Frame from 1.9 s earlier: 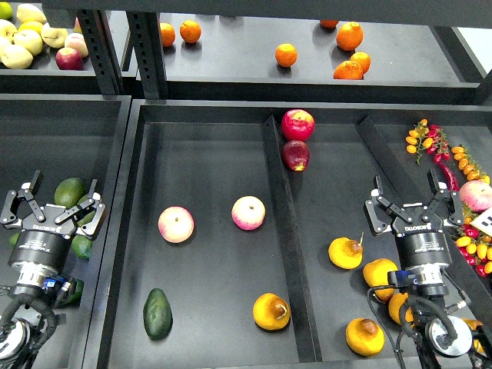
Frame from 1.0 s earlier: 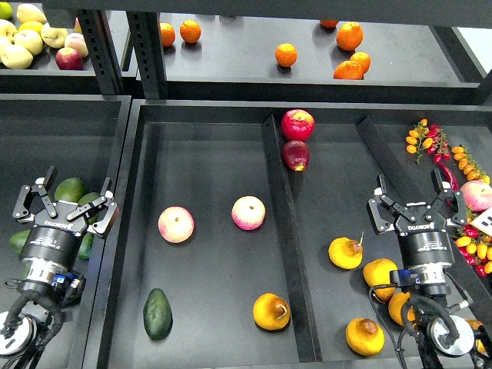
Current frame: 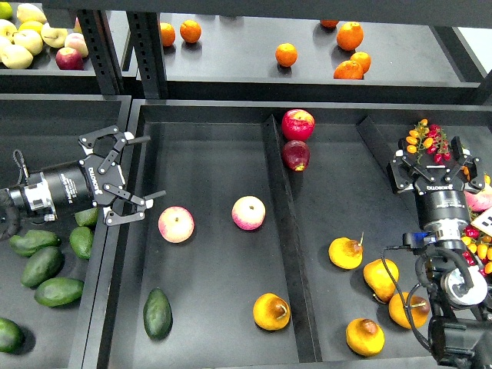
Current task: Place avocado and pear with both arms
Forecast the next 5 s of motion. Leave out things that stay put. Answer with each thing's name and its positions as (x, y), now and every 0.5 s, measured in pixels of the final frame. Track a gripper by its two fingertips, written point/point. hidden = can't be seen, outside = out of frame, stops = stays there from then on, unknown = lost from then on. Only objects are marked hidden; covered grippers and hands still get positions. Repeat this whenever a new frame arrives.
robot's left gripper: (173, 174)/(172, 225) (174, 255)/(141, 289) (187, 272)/(154, 305) (178, 302)/(138, 323) (169, 299)/(129, 316) (166, 304)/(126, 320) (169, 305)/(129, 321) (173, 303)/(134, 319) (169, 313)/(131, 326) (164, 307)/(143, 316) (162, 309)/(146, 316)
robot's right gripper: (464, 142)/(416, 141) outside/(461, 143) outside/(458, 149) outside/(461, 146) outside/(457, 148) outside/(457, 145) outside/(457, 143) outside/(458, 143) outside/(459, 141) outside/(461, 139) outside/(464, 137)

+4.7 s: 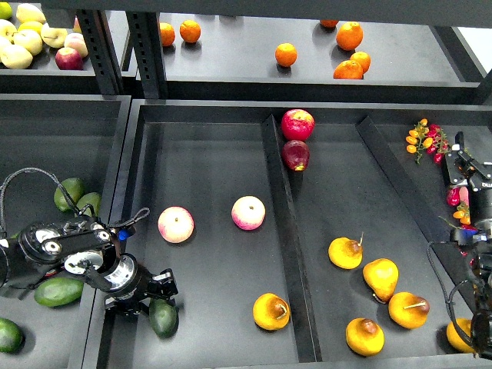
dark green avocado: (163, 315) (163, 315) (170, 316) (171, 282) (124, 241) (90, 229) (36, 254) hidden hidden hidden hidden
robot's left gripper: (163, 308)/(145, 315) (164, 308)/(149, 314) (173, 308)/(160, 313) (176, 281)/(162, 287) (120, 225)/(107, 233) (44, 244)/(29, 255) (15, 254)/outside (13, 245)/outside (29, 234)/outside (42, 237)/(10, 270) (60, 241)/(29, 273)
robot's right gripper: outside/(463, 138) outside/(466, 137) outside/(469, 138) outside/(468, 139) outside/(466, 140) outside/(465, 141) outside/(464, 143) outside/(461, 149) outside/(461, 136) (404, 126)/(362, 153) (348, 144)/(324, 187)

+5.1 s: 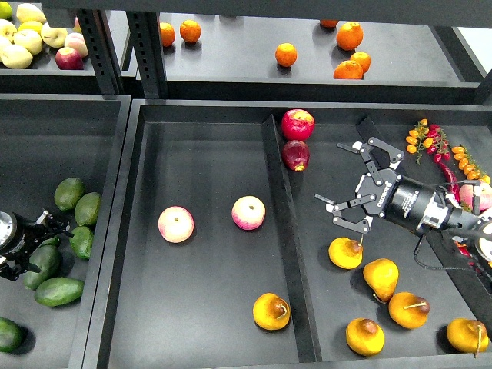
robot's left gripper: (62, 241)/(30, 274) (71, 241)/(40, 273) (85, 241)/(55, 273) (97, 243)/(67, 274) (103, 245)/(73, 276) (107, 245)/(77, 276) (109, 246)/(79, 277) (109, 246)/(79, 277) (111, 246)/(81, 277) (111, 249)/(81, 280) (110, 251)/(81, 282)
robot's right gripper: (344, 144)/(321, 188) (327, 168)/(317, 214) (313, 235)/(330, 275) (295, 253)/(314, 292) (282, 266)/(302, 303) (282, 280)/(303, 316) (278, 284)/(298, 318) (278, 287)/(295, 317) (271, 291)/(286, 318) (271, 302)/(274, 309) (272, 303)/(272, 303)

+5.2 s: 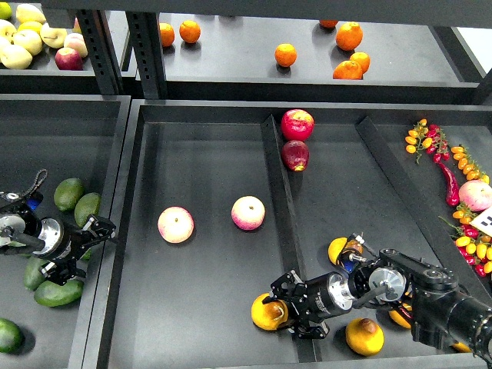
yellow pear: (269, 311) (318, 246) (359, 270) (368, 286) (370, 297) (371, 302) stops
robot's left gripper: (111, 250)/(81, 281) (115, 249)/(85, 280) (115, 249)/(86, 279) (116, 249)/(86, 280) (116, 249)/(86, 279) (118, 244)/(89, 275) (133, 187)/(118, 225) (136, 122)/(145, 165) (156, 108)/(187, 143) (139, 107)/(178, 139) (114, 156)/(156, 180)
robot's right gripper: (270, 278)/(270, 279) (355, 231)/(355, 231) (372, 274)/(372, 275) (377, 294)/(377, 295) (377, 293)/(380, 308) (379, 278)/(387, 319) (377, 235)/(377, 276) (369, 173)/(354, 212) (307, 144)/(278, 173) (339, 125)/(302, 145) (343, 160)/(306, 180)

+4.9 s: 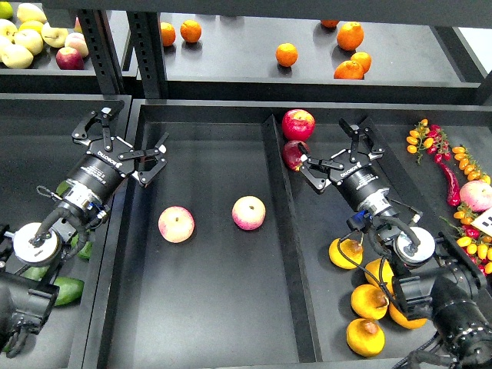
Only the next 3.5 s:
robot's left gripper: (112, 141)/(155, 164) (111, 175)/(153, 198) (121, 184)/(162, 210) (116, 188)/(158, 213) (115, 196)/(157, 221) (118, 196)/(159, 221) (120, 192)/(161, 218) (115, 187)/(156, 212)
robot's right gripper: (343, 153)/(306, 173) (352, 171)/(314, 191) (351, 192)/(314, 213) (363, 196)/(323, 213) (360, 202)/(320, 220) (360, 202)/(320, 220) (356, 199)/(317, 217) (356, 192)/(317, 210)

